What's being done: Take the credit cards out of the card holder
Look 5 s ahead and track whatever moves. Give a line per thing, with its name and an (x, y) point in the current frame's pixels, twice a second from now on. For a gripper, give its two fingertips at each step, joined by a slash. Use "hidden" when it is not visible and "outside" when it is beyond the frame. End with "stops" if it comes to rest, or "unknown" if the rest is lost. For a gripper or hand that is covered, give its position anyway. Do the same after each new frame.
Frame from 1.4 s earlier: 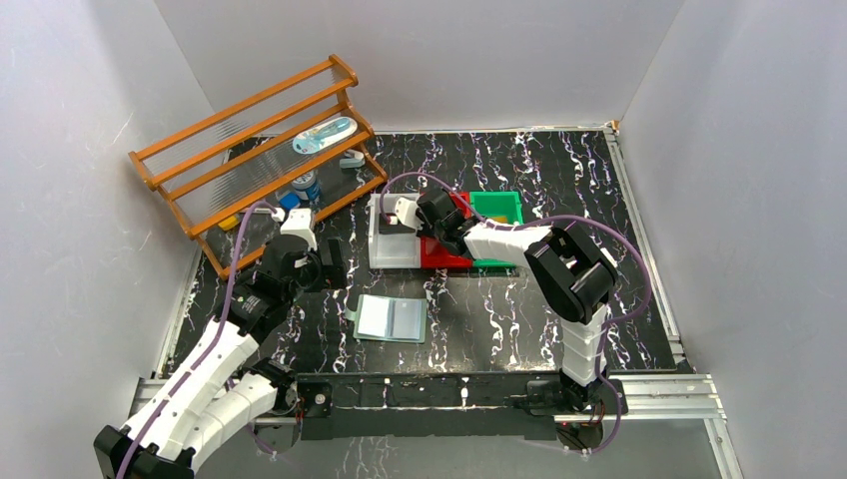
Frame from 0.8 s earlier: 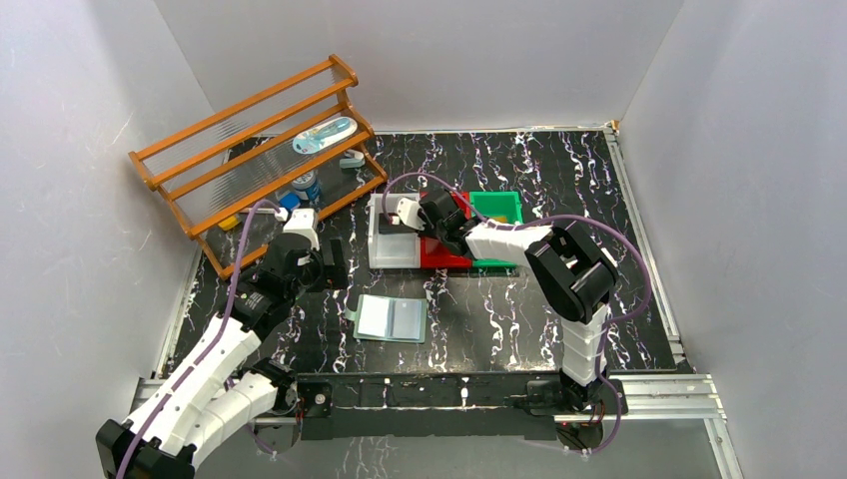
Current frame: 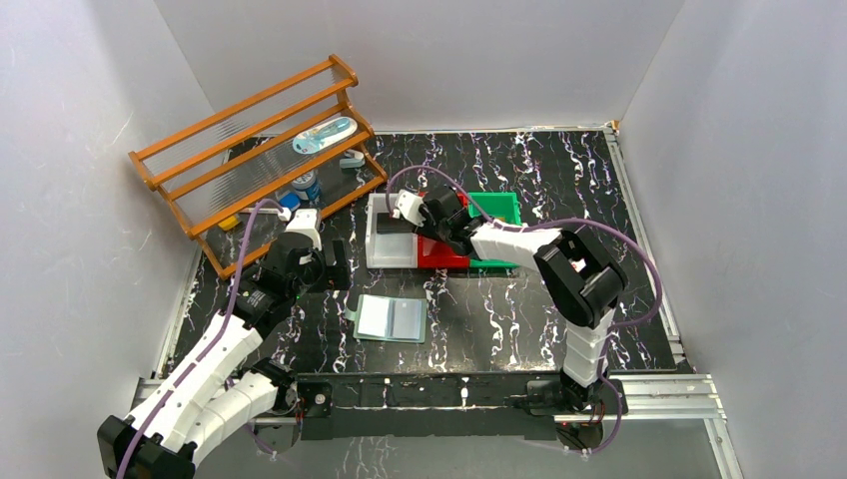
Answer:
robot's left gripper: (313, 269)/(350, 269) (313, 269)/(350, 269) (313, 270)/(350, 270) (313, 270)/(350, 270) (313, 270)/(350, 270) (313, 270)/(350, 271) (323, 275)/(357, 275) (356, 304)/(380, 300) (360, 308)/(382, 304) (366, 315)/(378, 313) (368, 323)/(380, 320)
robot's right gripper: (438, 226)/(446, 209) (431, 227)/(443, 220) (433, 237)/(446, 235) (436, 234)/(450, 233) (437, 229)/(451, 229) (431, 229)/(450, 229) (428, 259)/(449, 261) (401, 318)/(417, 318) (402, 319)/(418, 319) (402, 319)/(416, 320) (398, 316)/(410, 319)

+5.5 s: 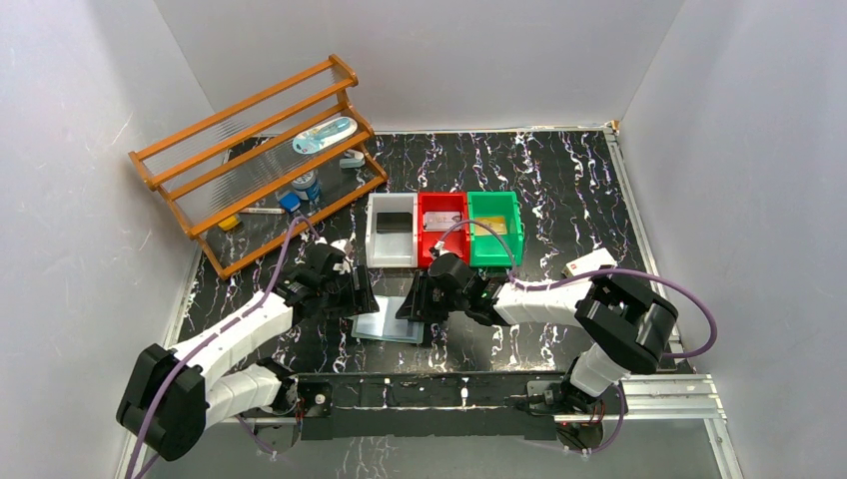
robot's left gripper: (355, 313)/(378, 309) (355, 320)/(373, 315) (362, 327)/(371, 324) (358, 320)/(367, 317) (350, 319)/(359, 316) (351, 306)/(370, 299) (358, 301)/(375, 296) (361, 309)/(374, 306) (364, 315)/(373, 313) stops
robot's right gripper: (396, 315)/(408, 318) (390, 314)/(402, 316) (376, 312)/(388, 315) (369, 312)/(385, 317) (357, 306)/(373, 311) (416, 276)/(439, 287) (412, 298)/(429, 307) (403, 303)/(420, 312) stops

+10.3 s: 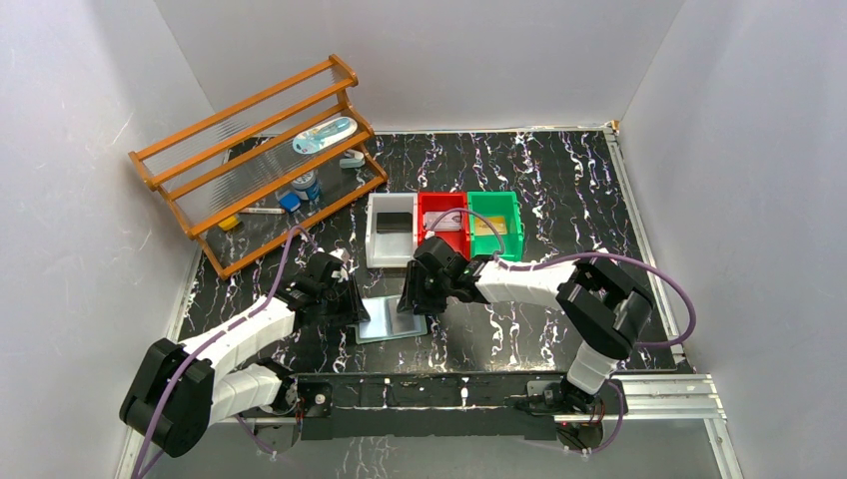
black credit card: (404, 315) (401, 315) (394, 317) (385, 319) (381, 318) (378, 318) (371, 319) stops
robot's left gripper: (364, 320)/(369, 318) (366, 320)/(370, 319) (366, 320)/(370, 319) (366, 320)/(370, 319) (366, 320)/(370, 319) (362, 318)/(368, 316) (353, 313)/(360, 311) (341, 303)/(346, 300) (343, 302)/(353, 298) (355, 311)/(368, 306) (352, 321)/(362, 317)
robot's right gripper: (398, 309)/(414, 312) (394, 307)/(412, 310) (387, 310)/(404, 312) (380, 311)/(396, 315) (375, 308)/(390, 313) (371, 306)/(386, 311) (364, 303)/(378, 308) (352, 303)/(366, 309) (361, 302)/(375, 306) (373, 318)/(385, 320) (378, 318)/(390, 319)

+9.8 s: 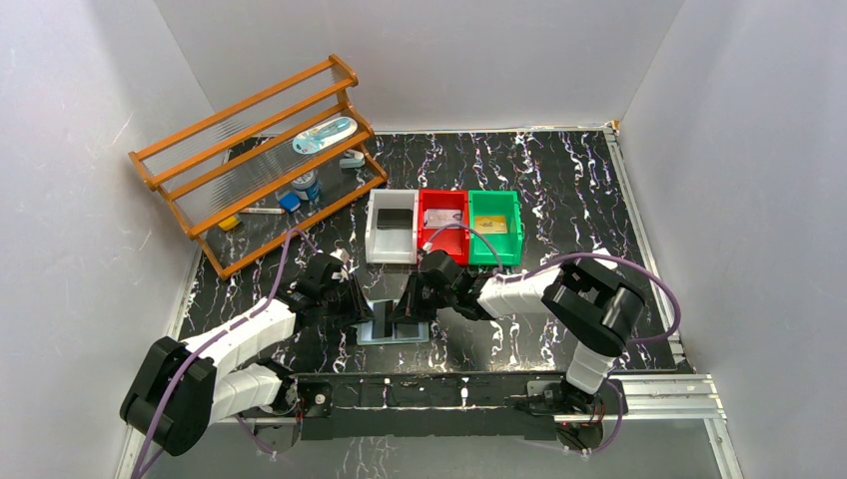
black credit card: (383, 319) (384, 320) (386, 319) (400, 309) (417, 291) (430, 294) (425, 291) (422, 289) (419, 290) (402, 263) (390, 224)
robot's left gripper: (368, 319)/(373, 317) (368, 319)/(373, 317) (368, 319)/(372, 318) (362, 318)/(376, 313) (380, 293)/(398, 288) (405, 287)/(416, 284) (414, 285)/(416, 284) (414, 287)/(415, 287) (413, 288)/(413, 288) (389, 251)/(389, 251) (381, 224)/(381, 224)
robot's right gripper: (391, 318)/(392, 318) (388, 320)/(391, 321) (391, 317)/(391, 317) (407, 317)/(407, 317) (427, 289)/(427, 289) (436, 293)/(436, 293) (432, 290)/(432, 290) (430, 288)/(430, 288) (428, 284)/(431, 285) (447, 283)/(462, 290) (450, 282)/(468, 290)

